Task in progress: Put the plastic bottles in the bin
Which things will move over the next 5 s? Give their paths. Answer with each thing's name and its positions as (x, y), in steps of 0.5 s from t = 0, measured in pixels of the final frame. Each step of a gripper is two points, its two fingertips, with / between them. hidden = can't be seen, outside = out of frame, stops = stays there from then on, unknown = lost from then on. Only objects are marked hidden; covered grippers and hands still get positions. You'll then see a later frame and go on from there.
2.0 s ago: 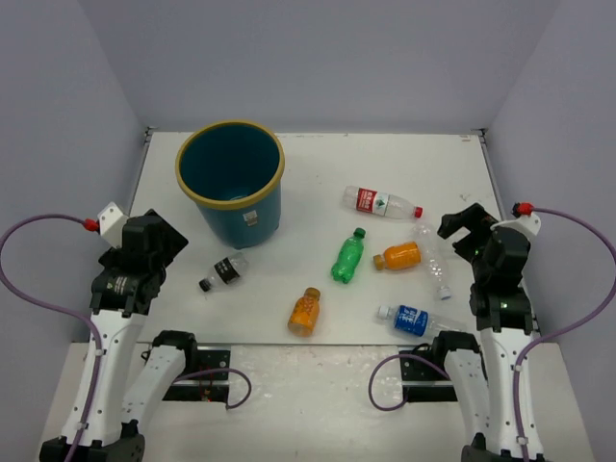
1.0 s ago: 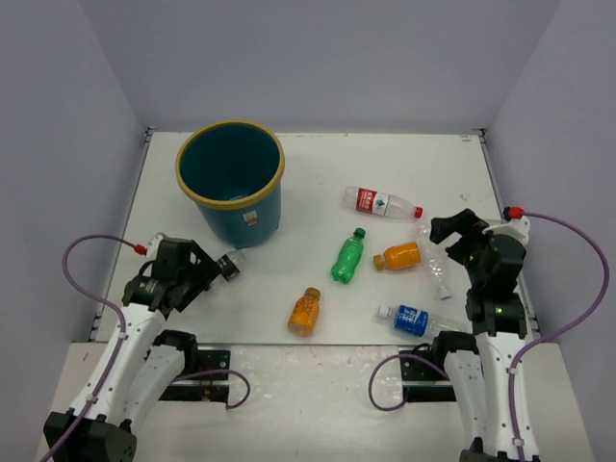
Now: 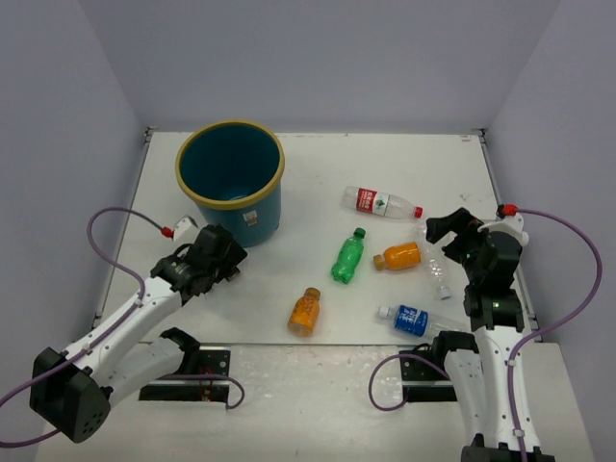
small clear bottle with black label: (225, 269) (225, 270) (225, 270) (225, 269) hidden hidden (226, 223) (207, 148) (231, 132) hidden hidden
robot's left gripper: (213, 274)/(239, 251) (219, 254)/(254, 251) (202, 268)/(237, 259) (203, 275)/(236, 265) (214, 272)/(247, 266) (234, 274)/(247, 273) (209, 253)/(221, 247) (200, 168)/(214, 162) (223, 160)/(259, 149) (257, 162)/(293, 162) (307, 272)/(340, 290)

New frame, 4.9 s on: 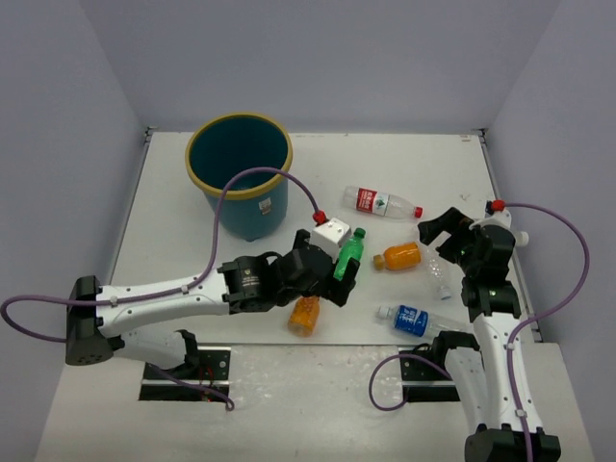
orange juice bottle: (304, 313) (304, 313) (311, 306) (326, 260) (248, 120) (242, 179) hidden hidden hidden hidden hidden
green bottle: (348, 257) (348, 257) (348, 257) (348, 257) (348, 257) (348, 257) (348, 257) (348, 257) (348, 257) (350, 249) (327, 164)
robot's left gripper: (319, 259)/(352, 280) (280, 307)/(312, 320) (293, 313)/(314, 321) (308, 258)/(331, 268) (230, 138)/(257, 135) (210, 142)/(249, 138) (210, 138)/(249, 136) (219, 219)/(250, 220) (216, 239)/(246, 238) (197, 252)/(229, 247) (196, 258)/(228, 248)
robot's right gripper: (421, 223)/(447, 238) (423, 223)/(449, 238) (423, 223)/(449, 238) (424, 220)/(449, 235) (416, 221)/(441, 234) (410, 222)/(436, 231) (393, 226)/(421, 232) (367, 235)/(397, 239) (329, 254)/(361, 258) (340, 261)/(353, 264) (316, 182)/(334, 179)

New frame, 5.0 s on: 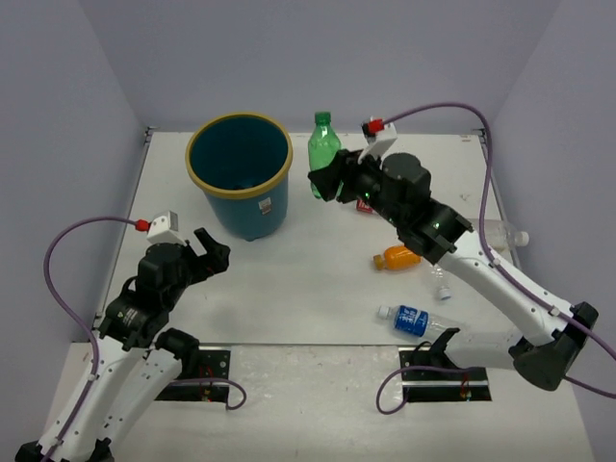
green bottle: (324, 156) (247, 116) (246, 190) stops
orange juice bottle: (398, 257) (398, 257) (398, 257) (398, 257) (398, 257) (398, 257) (400, 253) (401, 252) (402, 255) (403, 255) (384, 217)
slim clear unlabelled bottle: (433, 260) (433, 260) (433, 260) (433, 260) (433, 260) (433, 260) (437, 260) (438, 260) (440, 261) (441, 258) (446, 263)
robot's right gripper: (311, 173)/(330, 168) (235, 139)/(258, 132) (242, 134)/(276, 123) (336, 189)/(371, 188) (390, 250)/(417, 268) (391, 258)/(416, 279) (386, 251)/(410, 273) (394, 239)/(413, 266) (400, 242)/(410, 272) (399, 246)/(406, 266) (375, 213)/(390, 229)

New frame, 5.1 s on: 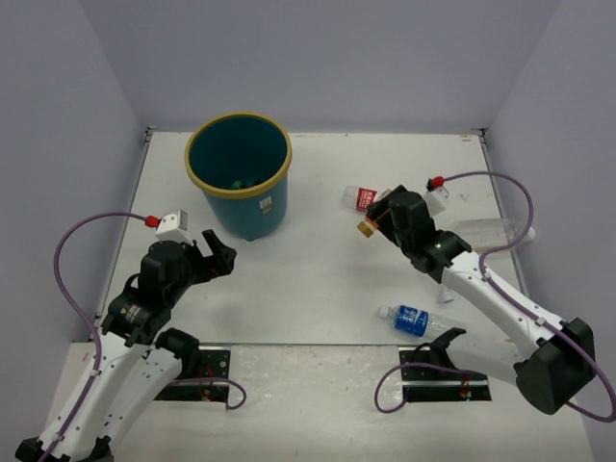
orange juice bottle: (381, 212) (288, 135) (248, 147) (254, 173) (255, 173) (255, 173) (255, 173) (255, 173) (252, 173) (247, 173) (244, 173)
slim clear unlabelled bottle: (447, 264) hidden (423, 266) (424, 266) (427, 266) (425, 266) (424, 248) (424, 223) (369, 200) (308, 189) (255, 180)
robot's left gripper: (202, 258)/(234, 251) (203, 259)/(235, 252) (205, 259)/(237, 253) (205, 259)/(237, 253) (205, 259)/(237, 253) (204, 259)/(236, 252) (188, 233)/(222, 226) (183, 227)/(218, 221) (184, 230)/(218, 224) (189, 233)/(224, 227) (188, 233)/(223, 227)
robot's right gripper: (371, 206)/(387, 221) (280, 106)/(305, 109) (233, 136)/(270, 130) (337, 126)/(375, 129) (417, 234)/(447, 255) (417, 249)/(443, 270) (411, 257)/(421, 264) (413, 219)/(426, 226) (335, 149)/(349, 143) (236, 121)/(251, 113) (234, 135)/(265, 119)

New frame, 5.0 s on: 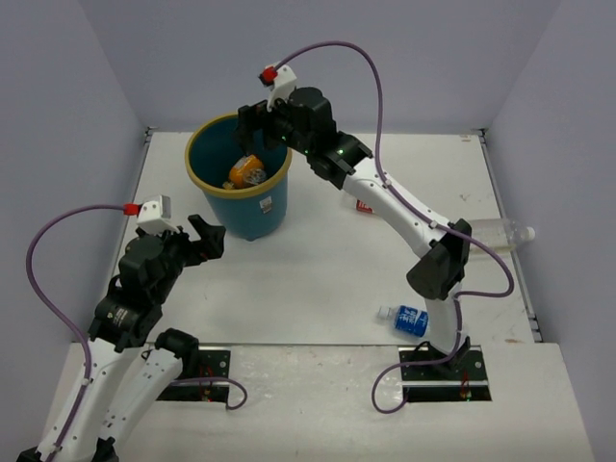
clear bottle with red label and cap: (381, 203) (381, 203) (381, 203) (381, 203) (382, 201) (382, 193) (331, 133) (232, 102) (230, 168) (245, 171) (244, 171)
robot's right gripper: (232, 134)/(263, 118) (279, 152)/(311, 137) (349, 188)/(373, 161) (374, 211)/(389, 184) (371, 209)/(384, 184) (379, 205)/(383, 198) (334, 133)/(343, 123) (224, 91)/(234, 80) (204, 120)/(232, 96) (246, 109)/(283, 90) (426, 163)/(458, 182)

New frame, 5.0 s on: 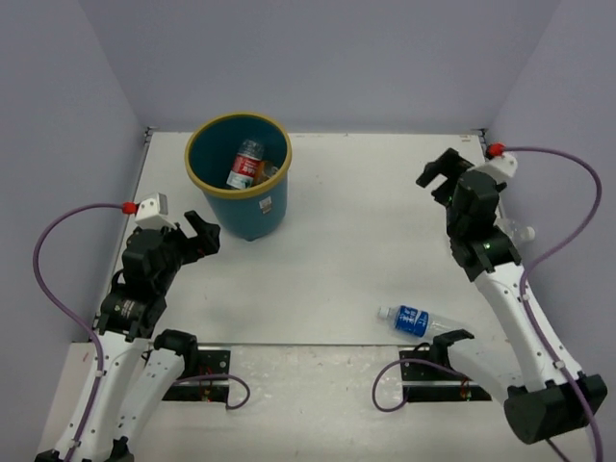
large clear bottle with white cap: (489, 236) (489, 236) (489, 236) (490, 234) (480, 217) (400, 129) (274, 140) (224, 152) (232, 157) stops
robot's left gripper: (184, 234)/(217, 226) (186, 235)/(219, 226) (186, 235)/(220, 227) (186, 235)/(219, 226) (185, 235)/(218, 226) (187, 234)/(220, 226) (187, 226)/(221, 220) (192, 225)/(225, 224) (192, 224)/(226, 226) (204, 231)/(235, 233) (208, 233)/(238, 236)
robot's right gripper: (426, 163)/(458, 182) (484, 220)/(496, 252) (486, 217)/(498, 249) (483, 222)/(494, 251) (472, 211)/(487, 234) (382, 127)/(410, 131) (223, 118)/(251, 100) (219, 129)/(252, 109) (337, 179)/(377, 177) (377, 281)/(413, 291) (386, 316)/(422, 309)

